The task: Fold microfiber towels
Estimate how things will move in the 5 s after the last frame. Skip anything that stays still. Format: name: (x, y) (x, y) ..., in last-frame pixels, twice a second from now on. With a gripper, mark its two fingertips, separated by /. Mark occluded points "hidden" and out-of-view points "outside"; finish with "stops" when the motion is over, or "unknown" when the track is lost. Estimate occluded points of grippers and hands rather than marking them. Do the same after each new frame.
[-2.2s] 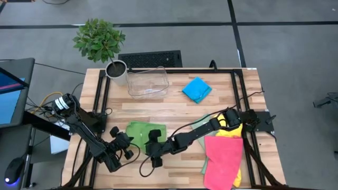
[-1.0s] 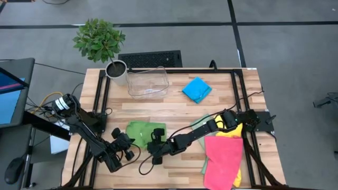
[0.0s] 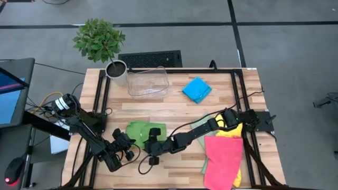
robot's left gripper: (136, 140)/(136, 140) (136, 140)/(136, 140) (137, 140)/(137, 140) (135, 133)/(135, 133) (134, 133)/(134, 133) (134, 133)/(134, 133) (134, 133)/(134, 133) (134, 133)/(134, 133) (136, 135)/(136, 135) stops
robot's right gripper: (143, 150)/(144, 143) (149, 147)/(149, 144) (143, 148)/(144, 141) (140, 135)/(142, 126) (140, 132)/(140, 123) (142, 134)/(142, 126) (143, 133)/(143, 129) (144, 131)/(144, 129) (144, 131)/(144, 129) (144, 130)/(144, 128) (144, 131)/(144, 125)

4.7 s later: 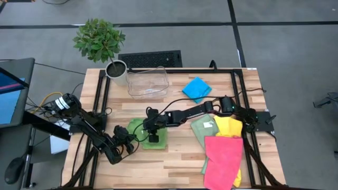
robot's right gripper: (144, 130)/(144, 127) (144, 131)/(144, 124) (145, 129)/(145, 127) (148, 129)/(148, 128) (152, 127)/(152, 127) (156, 123)/(156, 123) (154, 128)/(154, 126) (155, 133)/(155, 125) (160, 149)/(161, 140) (162, 148)/(163, 140) (167, 145)/(167, 145)

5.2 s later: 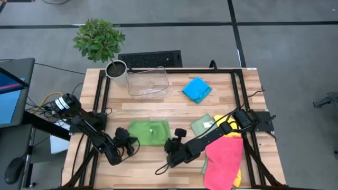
robot's left gripper: (137, 139)/(137, 139) (142, 147)/(142, 147) (142, 139)/(142, 139) (141, 140)/(141, 140) (141, 140)/(141, 140) (141, 140)/(141, 140) (141, 141)/(141, 141) (140, 142)/(140, 142) (140, 145)/(140, 145) (138, 147)/(138, 147) (138, 148)/(138, 148)
robot's right gripper: (169, 143)/(170, 141) (168, 146)/(170, 140) (154, 148)/(155, 140) (153, 147)/(153, 140) (153, 147)/(153, 140) (153, 147)/(154, 141) (154, 144)/(154, 143) (154, 142)/(154, 142) (154, 143)/(154, 142) (158, 141)/(158, 140) (167, 130)/(167, 130)

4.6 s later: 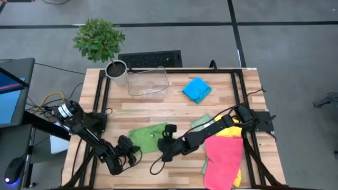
bright green microfiber towel: (151, 138) (152, 139) (154, 140) (156, 144) (156, 146) stops
robot's left gripper: (138, 147)/(138, 147) (137, 148)/(137, 148) (137, 152)/(137, 152) (137, 153)/(137, 153) (137, 153)/(137, 153) (137, 153)/(137, 153) (138, 153)/(138, 153) (138, 153)/(138, 153) (139, 154)/(139, 154) (148, 151)/(148, 151) (162, 153)/(162, 153)
robot's right gripper: (159, 140)/(159, 140) (172, 126)/(172, 126) (179, 132)/(180, 131) (184, 143)/(184, 143) (179, 147)/(179, 147) (162, 149)/(163, 148) (162, 154)/(163, 153) (161, 158)/(162, 155) (156, 157)/(158, 150) (165, 157)/(168, 151) (172, 155)/(175, 151)

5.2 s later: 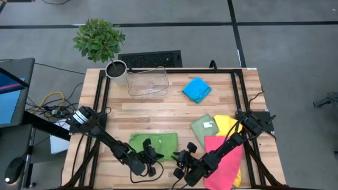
robot's left gripper: (164, 156)/(164, 156) (158, 155)/(158, 155) (159, 153)/(159, 153) (163, 155)/(163, 155) (162, 156)/(162, 156) (163, 156)/(163, 156) (163, 155)/(163, 155) (150, 151)/(150, 151) (132, 157)/(132, 158) (135, 152)/(137, 155) (128, 156)/(129, 160)
robot's right gripper: (171, 156)/(174, 152) (170, 159)/(171, 155) (167, 146)/(169, 142) (170, 142)/(172, 139) (163, 138)/(165, 134) (164, 146)/(166, 142) (168, 158)/(169, 154) (165, 157)/(166, 153) (165, 161)/(166, 156) (168, 166)/(170, 157) (167, 164)/(168, 156)

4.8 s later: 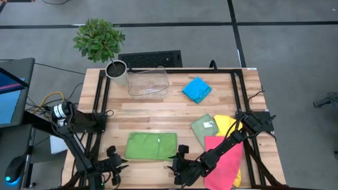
bright green microfiber towel: (152, 146) (152, 146) (152, 146) (153, 146) (159, 145) (164, 146) (167, 147) stops
robot's left gripper: (128, 161)/(129, 164) (128, 157)/(129, 161) (128, 155)/(128, 158) (131, 150)/(131, 150) (147, 149)/(147, 149) (164, 154)/(164, 154) (172, 157)/(172, 157) stops
robot's right gripper: (167, 166)/(169, 157) (167, 165)/(168, 156) (167, 164)/(168, 156) (167, 166)/(169, 157) (171, 164)/(174, 156) (176, 164)/(180, 156) (176, 163)/(179, 155) (176, 162)/(180, 154) (182, 150)/(184, 142) (180, 154)/(181, 147) (178, 153)/(179, 147)

